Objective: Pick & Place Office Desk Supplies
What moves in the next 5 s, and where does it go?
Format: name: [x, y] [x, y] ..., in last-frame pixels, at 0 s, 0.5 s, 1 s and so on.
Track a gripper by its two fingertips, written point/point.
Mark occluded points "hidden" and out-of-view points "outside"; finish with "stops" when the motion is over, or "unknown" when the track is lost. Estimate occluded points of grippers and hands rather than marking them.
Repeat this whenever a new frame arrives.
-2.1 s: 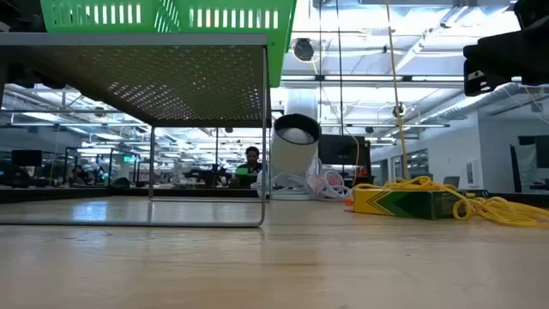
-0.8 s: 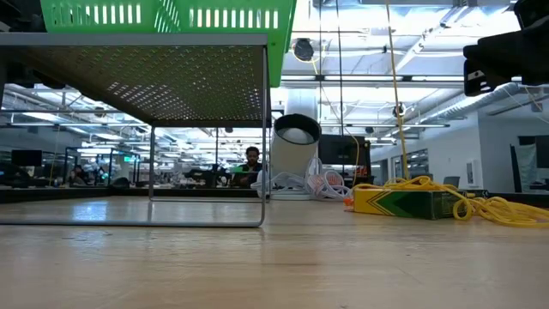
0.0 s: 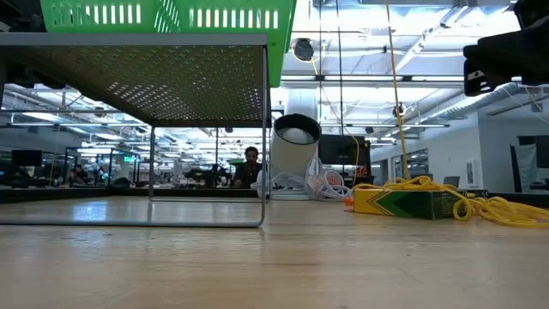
robot's right gripper: [475, 81]/[464, 84] [475, 14]/[464, 23] [435, 43]/[430, 54] [393, 57]/[404, 68] [402, 142]/[416, 146] [411, 172]/[424, 173] [429, 173]/[449, 176] [425, 178]/[457, 181] [432, 185]/[466, 188] [444, 179]/[477, 180] [422, 179]/[449, 181]

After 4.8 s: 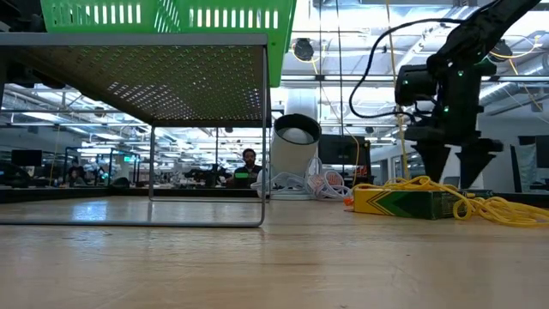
yellow and green crayon box: [451, 198] [444, 198] [437, 198] [429, 197] [418, 196] [409, 194] [401, 192] [393, 190] [385, 157] [377, 112] [373, 84]
orange jump rope handle: [361, 202] [361, 202] [361, 202] [360, 202] [357, 202] [354, 202] [351, 202] [348, 203] stops
robot's right gripper: [425, 179]/[452, 181] [428, 170]/[458, 171] [418, 179]/[452, 183] [400, 182]/[432, 192] [410, 196]/[441, 206] [409, 184]/[425, 191] [410, 179]/[416, 182] [399, 171]/[399, 171] [387, 133]/[387, 133] [381, 88]/[381, 88] [377, 62]/[377, 62]

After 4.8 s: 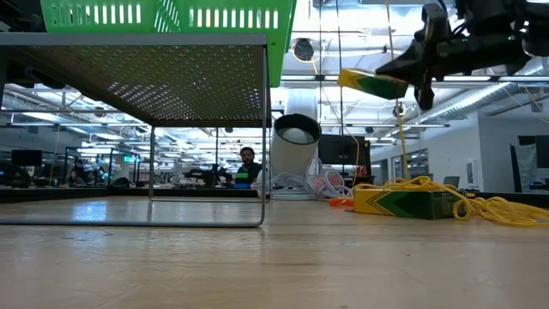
yellow and green crayon box: [373, 84] hidden hidden hidden hidden [395, 191] [396, 186] [390, 180] [373, 161] [356, 174] [352, 191]
orange jump rope handle: [347, 203] [343, 203] [339, 203] stops
green plastic basket: [120, 24] [120, 24] [120, 24] [120, 24] [120, 24] [118, 25] [110, 25] [106, 25] stops
robot's left gripper: [136, 59]/[117, 43] [136, 58]/[117, 41] [136, 58]/[117, 41] [136, 58]/[117, 42] [136, 58]/[117, 41] [136, 56]/[117, 38] [142, 38]/[130, 11] [142, 33]/[133, 8] [167, 8]/outside outside outside
robot's right gripper: [377, 64]/[377, 64] [380, 49]/[380, 49] [367, 81]/[365, 88] [381, 165]/[376, 158] [388, 193]/[381, 184] [389, 195]/[389, 195] [381, 162]/[381, 162] [379, 153]/[379, 153] [372, 131]/[372, 131] [364, 84]/[364, 84] [356, 111]/[354, 112]

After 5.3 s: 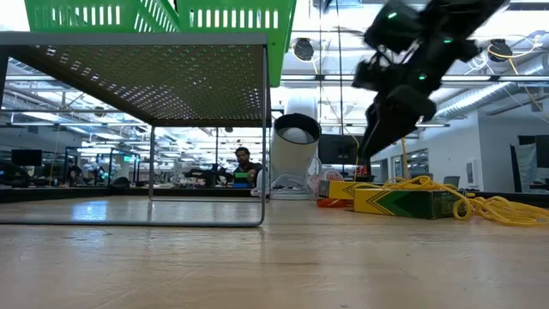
yellow and green crayon box: [352, 191] [351, 191] [344, 191] [344, 191] [344, 190] [344, 189] [346, 186] [348, 183] [331, 191] stops
green plastic basket: [235, 28] [235, 28] [232, 27] [225, 24] stops
robot's left gripper: outside outside stops
robot's right gripper: [368, 154]/[363, 152] [362, 169]/[353, 164] [355, 182]/[347, 182] [362, 193]/[348, 182] [388, 215]/[379, 208] [380, 207]/[378, 205] [369, 189]/[368, 189] [400, 197]/[399, 197] [381, 189]/[381, 189] [370, 167]/[370, 167] [367, 159]/[370, 163]

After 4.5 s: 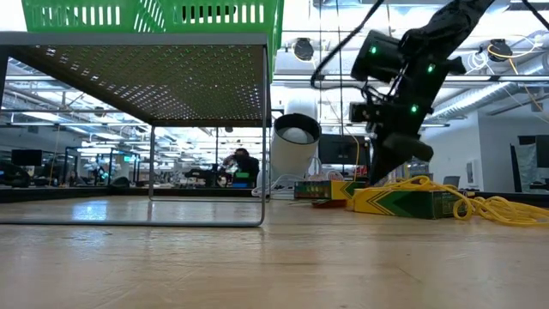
yellow and green crayon box: [331, 191] [331, 191] [331, 191] [330, 190] [327, 190] [319, 190] [316, 191] [311, 191] [305, 191] [300, 184] [304, 141]
orange jump rope handle: [330, 203] [330, 203] [330, 203] [330, 203] [328, 203] [318, 203] [314, 203] [309, 203] [303, 203] stops
robot's right gripper: [371, 170]/[371, 170] [367, 158]/[369, 161] [363, 154]/[378, 180] [350, 167]/[366, 195] [341, 159]/[353, 191] [343, 168]/[353, 192] [355, 188]/[371, 214] [352, 197]/[372, 225] [356, 208]/[367, 223] [348, 202]/[350, 207] [333, 133]/[334, 140]

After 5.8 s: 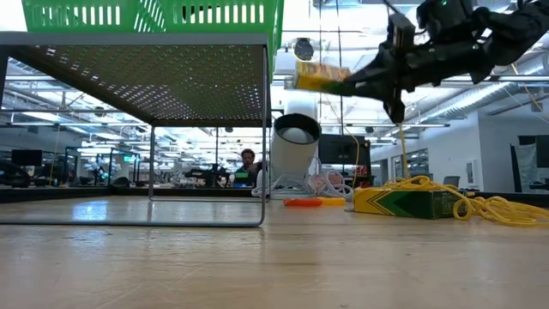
yellow and green crayon box: [324, 79] [326, 15] [324, 11] [323, 14] [324, 12] [324, 9] [322, 10] [320, 10] hidden [230, 7] [218, 5]
robot's left gripper: outside [268, 4]/outside [281, 16]/outside [298, 15]/outside [291, 3]/outside outside outside outside outside outside [202, 12]/[202, 12]
robot's right gripper: [347, 73]/[348, 80] [349, 21]/[347, 29] [349, 17]/[346, 25] [345, 23]/[344, 31] [348, 17]/[346, 25] [348, 17]/[346, 25] [348, 17]/[346, 25] [350, 17]/[344, 39] stops

